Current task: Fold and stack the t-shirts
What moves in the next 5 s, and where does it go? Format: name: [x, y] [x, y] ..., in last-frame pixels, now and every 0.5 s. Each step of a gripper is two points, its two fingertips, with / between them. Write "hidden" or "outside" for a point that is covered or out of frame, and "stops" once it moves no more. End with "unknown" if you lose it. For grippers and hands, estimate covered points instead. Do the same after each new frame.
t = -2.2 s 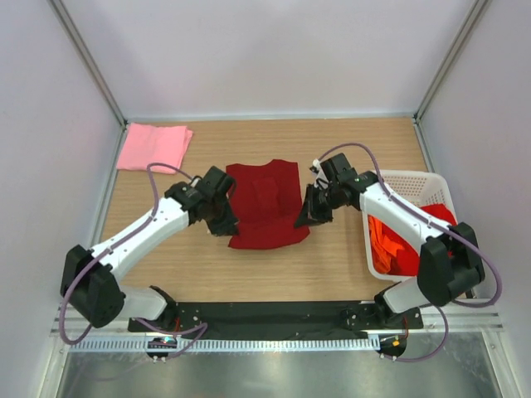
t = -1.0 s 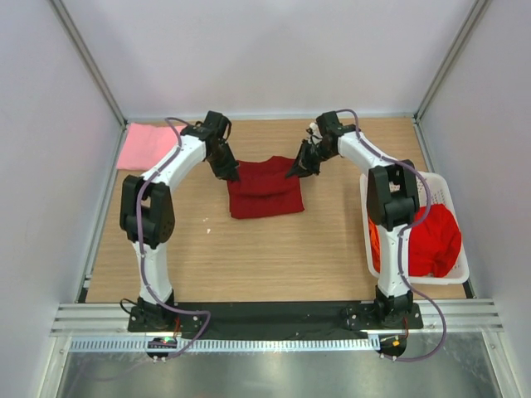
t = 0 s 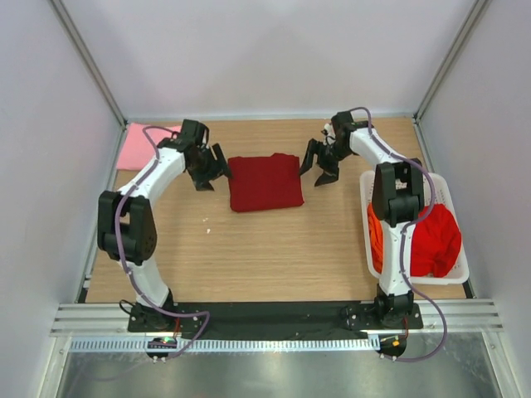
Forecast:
dark red t-shirt: [265, 182] [268, 199] [271, 216] [274, 227] [274, 227] [273, 226] [272, 221] [271, 216] [269, 210] [267, 199] [270, 197]
robot's left gripper: [215, 188]/[233, 178] [232, 203]/[240, 198] [237, 224]/[237, 224] [218, 239]/[233, 232] [222, 208]/[232, 204] [229, 204]/[238, 199] [233, 209]/[240, 206] [235, 201]/[235, 201] [232, 190]/[232, 190] [229, 177]/[234, 175] [216, 179]/[226, 176]
robot's right gripper: [298, 176]/[314, 185] [290, 193]/[303, 198] [300, 217]/[300, 217] [307, 225]/[322, 228] [300, 195]/[310, 196] [297, 194]/[305, 195] [295, 195]/[302, 196] [300, 190]/[300, 190] [296, 183]/[296, 183] [297, 175]/[297, 175] [298, 163]/[313, 165]

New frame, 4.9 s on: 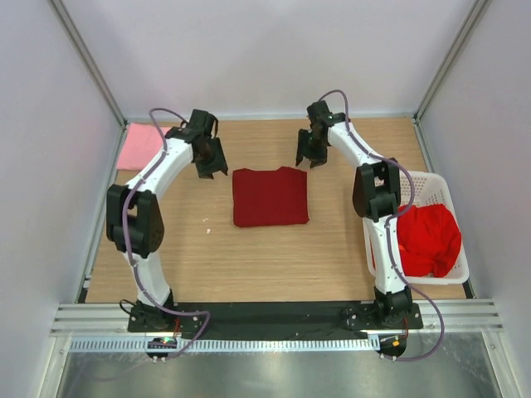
robot's left gripper: [215, 177]/[226, 173] [242, 209]/[244, 209] [244, 217]/[244, 217] [247, 209]/[249, 208] [245, 222]/[246, 221] [244, 225]/[244, 225] [225, 199]/[235, 194] [221, 197]/[234, 189] [213, 192]/[227, 185] [196, 210]/[208, 199] [174, 211]/[182, 197]
robot's right gripper: [297, 165]/[310, 167] [295, 191]/[296, 191] [307, 219]/[307, 219] [275, 215]/[275, 215] [270, 226]/[270, 226] [296, 217]/[296, 217] [307, 197]/[308, 197] [295, 181]/[305, 182] [282, 175]/[301, 174] [246, 216]/[266, 201] [247, 247]/[252, 219]

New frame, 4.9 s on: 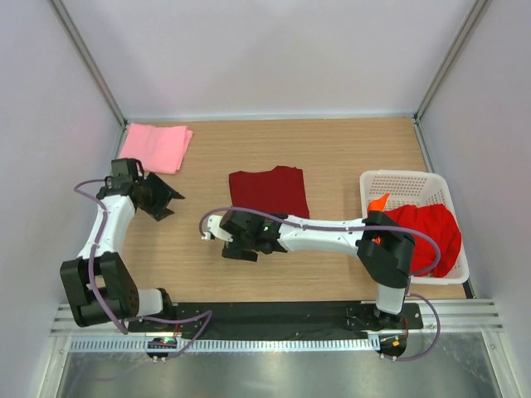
dark red t-shirt: [269, 198] [269, 198] [269, 198] [271, 196] [271, 195] [271, 195] [271, 194] [271, 193] [271, 192] [254, 192] [206, 175]
robot's left gripper: [174, 211]/[182, 197] [172, 213]/[180, 200] [173, 222]/[180, 207] [180, 224]/[189, 205] [209, 218]/[218, 196] [230, 206]/[239, 185] [238, 196]/[246, 176] [243, 190]/[248, 178] [245, 185]/[247, 182] [238, 171]/[238, 171] [194, 144]/[195, 144]
robot's right gripper: [247, 247]/[252, 219] [247, 245]/[247, 219] [247, 234]/[246, 222] [247, 223]/[247, 223] [249, 216]/[249, 216] [253, 212]/[253, 212] [252, 206]/[252, 206] [253, 203]/[253, 203] [255, 201]/[255, 201] [262, 207]/[281, 186] [295, 232]/[319, 215]

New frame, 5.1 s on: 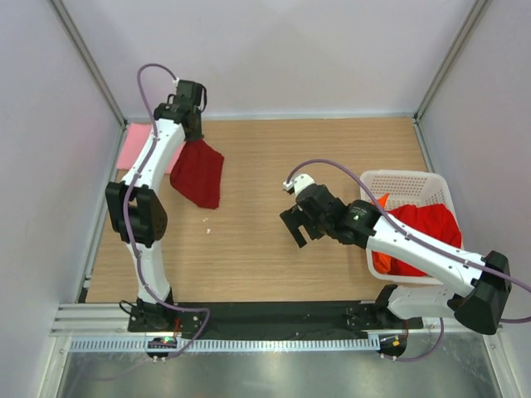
dark red t-shirt: [197, 172] [188, 154] [181, 149] [169, 146] [167, 146] [167, 145] [162, 143] [155, 144] stops
robot's left gripper: [190, 139]/[190, 139] [176, 115]/[176, 115] [181, 116]/[182, 116] [165, 116]/[165, 117] [165, 115]/[166, 115] [153, 112]/[153, 113] [146, 110]/[146, 110] [135, 116]/[137, 116] [110, 114]/[135, 117] [192, 105]/[223, 106] [218, 227]/[245, 224]
robot's right gripper: [296, 233]/[320, 216] [295, 230]/[319, 213] [294, 230]/[317, 214] [292, 230]/[314, 213] [291, 231]/[314, 215] [287, 229]/[309, 213] [285, 229]/[307, 212] [283, 231]/[304, 215] [281, 231]/[303, 215] [290, 216]/[316, 210] [301, 243]/[322, 248]

